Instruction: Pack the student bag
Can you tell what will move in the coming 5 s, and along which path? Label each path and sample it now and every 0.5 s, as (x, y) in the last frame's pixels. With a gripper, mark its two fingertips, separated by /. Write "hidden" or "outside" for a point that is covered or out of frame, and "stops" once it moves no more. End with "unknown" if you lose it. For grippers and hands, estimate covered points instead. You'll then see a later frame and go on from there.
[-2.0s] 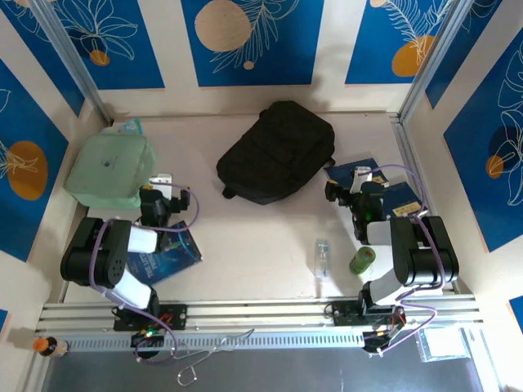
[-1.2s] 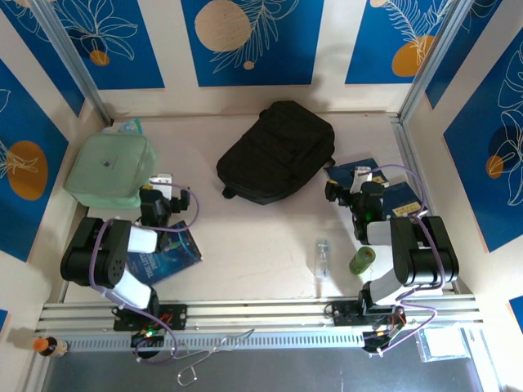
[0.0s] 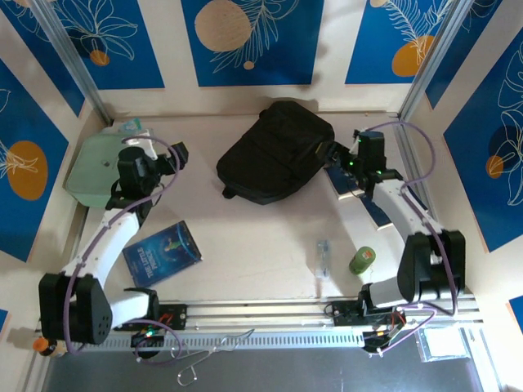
black backpack: (276, 154) (276, 154) (265, 161) (254, 169) (245, 175) (245, 176) (245, 176) (245, 175) (244, 174) stops
robot's left gripper: (155, 152)/(180, 145) (229, 165)/(247, 162) (237, 199)/(252, 198) (230, 213)/(247, 214) (249, 199)/(261, 197) (264, 202)/(272, 199) (266, 203)/(272, 202) (269, 199)/(274, 198) (274, 193)/(274, 193) stops
robot's right gripper: (323, 150)/(346, 163) (293, 174)/(306, 184) (287, 184)/(293, 188) (278, 188)/(288, 194) (279, 200)/(285, 203) (280, 206)/(283, 207) (281, 205)/(283, 207) (280, 204)/(283, 207) (283, 195)/(288, 199) stops

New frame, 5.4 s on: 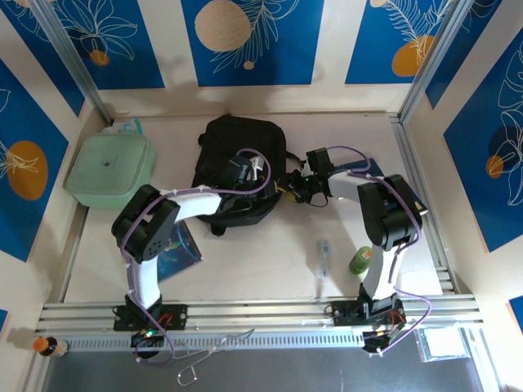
robot's left gripper: (274, 189)/(276, 189) (274, 190)/(274, 190) (264, 197)/(265, 197) (241, 214)/(241, 214) (242, 215)/(243, 215) (240, 215)/(241, 215) (222, 220)/(223, 220) (217, 218)/(217, 218) (247, 211)/(248, 211) (232, 216)/(233, 216) (219, 216)/(220, 216)
robot's right gripper: (278, 188)/(286, 194) (276, 180)/(283, 188) (279, 182)/(281, 185) (280, 179)/(282, 181) (276, 184)/(288, 196) (266, 201)/(271, 206) (274, 198)/(277, 200) (281, 186)/(288, 191) (280, 192)/(293, 205) (277, 204)/(281, 208) (278, 205)/(280, 207)

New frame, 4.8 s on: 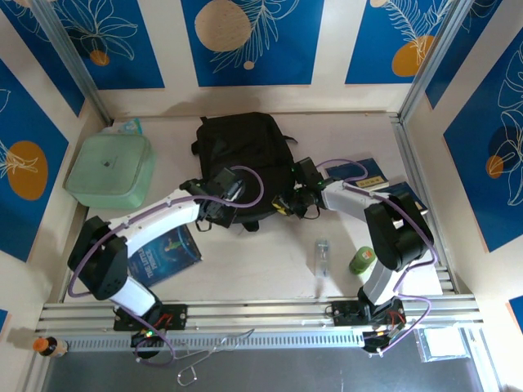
robot's left gripper: (222, 215)/(222, 216) (218, 216)/(218, 216) (214, 212)/(215, 212) (216, 218)/(226, 221) (230, 222)/(241, 224) (238, 220)/(247, 223) (237, 221)/(237, 221) (229, 219)/(230, 219) (241, 206)/(241, 206) (248, 214)/(248, 215) (237, 222)/(237, 222)
robot's right gripper: (278, 205)/(280, 207) (279, 206)/(280, 207) (279, 204)/(281, 206) (283, 202)/(284, 203) (284, 197)/(286, 199) (284, 198)/(286, 200) (285, 198)/(286, 199) (285, 197)/(286, 198) (284, 190)/(294, 199) (279, 192)/(291, 207) (284, 207)/(286, 210)

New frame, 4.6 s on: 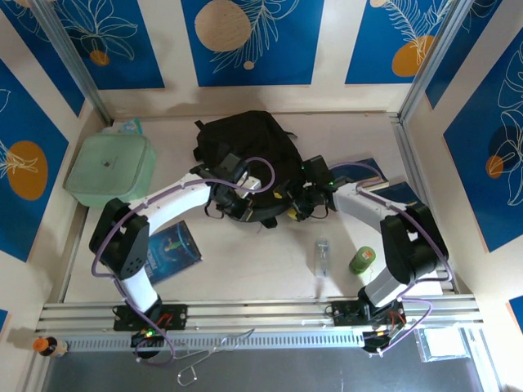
blue Little Prince book: (162, 254) (162, 254) (162, 254) (162, 254) (162, 254) (162, 254) (162, 254) (165, 251) (175, 244) (189, 236) (189, 236)
robot's left gripper: (246, 216)/(247, 217) (236, 222)/(236, 222) (232, 220)/(232, 220) (224, 212)/(224, 213) (215, 200)/(217, 201) (180, 185)/(198, 187) (166, 218)/(190, 212) (174, 234)/(196, 228) (203, 225)/(224, 223) (181, 221)/(208, 213) (153, 251)/(174, 233)
robot's right gripper: (278, 196)/(290, 211) (285, 207)/(286, 208) (287, 202)/(288, 203) (289, 200)/(290, 201) (288, 196)/(288, 197) (273, 200)/(276, 202) (266, 182)/(283, 194) (271, 181)/(290, 191) (278, 182)/(297, 192) (257, 173)/(278, 178) (196, 206)/(210, 201)

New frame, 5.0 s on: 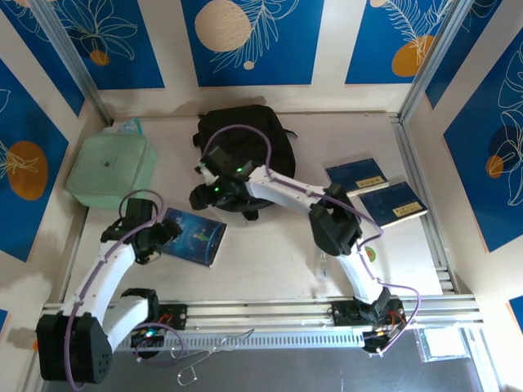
blue Little Prince book: (189, 236) (189, 236) (189, 236) (189, 235) (189, 230) (190, 226) (177, 195) (200, 156) (220, 141) (232, 135) (236, 139)
robot's left gripper: (153, 251)/(175, 233) (162, 255)/(176, 239) (166, 257)/(179, 242) (169, 257)/(179, 244) (175, 239)/(183, 228) (181, 232)/(184, 227) (167, 201)/(168, 200) (190, 161)/(191, 160) (221, 149)/(221, 148) (224, 144)/(224, 142) (224, 148)/(225, 145)
robot's right gripper: (196, 205)/(211, 201) (203, 223)/(212, 219) (204, 223)/(213, 219) (205, 223)/(214, 220) (208, 221)/(217, 218) (208, 221)/(217, 218) (212, 199)/(227, 196) (248, 178)/(264, 189) (257, 155)/(263, 175) (253, 149)/(256, 168) (254, 149)/(254, 151)

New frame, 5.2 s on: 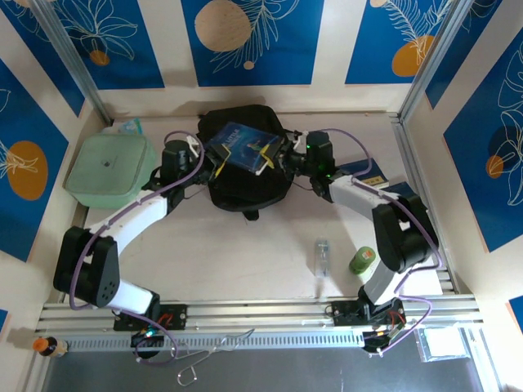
black backpack: (246, 158) (246, 158) (239, 160) (232, 163) (226, 165) (225, 166) (225, 166) (230, 170) stops
blue Little Prince book: (243, 148) (288, 161) (287, 163) (301, 161) (315, 159) (326, 161) (324, 163) (317, 167) (300, 181) (290, 180) (288, 176)
robot's left gripper: (223, 162)/(229, 153) (230, 170)/(246, 163) (226, 194)/(243, 189) (224, 194)/(243, 193) (257, 187)/(270, 190) (269, 189)/(277, 190) (272, 191)/(274, 191) (265, 168)/(265, 168) (264, 158)/(264, 158) (239, 174)/(254, 181) (230, 180)/(247, 188)
robot's right gripper: (263, 152)/(263, 153) (302, 164)/(304, 165) (302, 164)/(303, 165) (294, 161)/(296, 162) (327, 156)/(329, 157) (339, 165)/(341, 166) (338, 166)/(339, 167) (339, 169)/(340, 170) (305, 192)/(306, 194) (305, 176)/(306, 178) (304, 178)/(305, 180)

